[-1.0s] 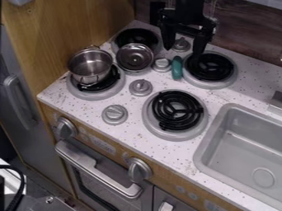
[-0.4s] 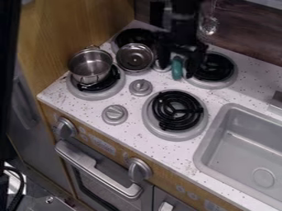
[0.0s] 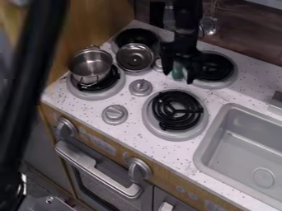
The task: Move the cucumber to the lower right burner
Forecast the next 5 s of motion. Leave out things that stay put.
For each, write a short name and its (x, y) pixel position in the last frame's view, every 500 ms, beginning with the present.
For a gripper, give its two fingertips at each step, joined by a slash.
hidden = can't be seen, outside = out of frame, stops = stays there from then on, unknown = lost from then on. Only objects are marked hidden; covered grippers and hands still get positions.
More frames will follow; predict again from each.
green toy cucumber: (177, 68) (178, 67) (178, 66) (178, 66) (178, 66) (177, 66) (175, 66) (172, 65) (174, 64) (173, 57) (171, 73)
black robot gripper: (167, 75)/(189, 84) (167, 81)/(189, 89) (161, 83)/(184, 91) (158, 72)/(182, 79) (159, 59)/(185, 67) (158, 65)/(183, 72) (159, 71)/(180, 77) (163, 74)/(177, 78) (165, 72)/(177, 76) (161, 64)/(175, 69) (160, 81)/(175, 85)

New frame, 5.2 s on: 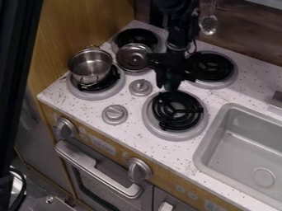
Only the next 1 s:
green toy cucumber: (170, 79) (176, 89) (177, 95)
black robot gripper: (159, 88)/(175, 92) (166, 96)/(184, 101) (165, 102)/(187, 109)

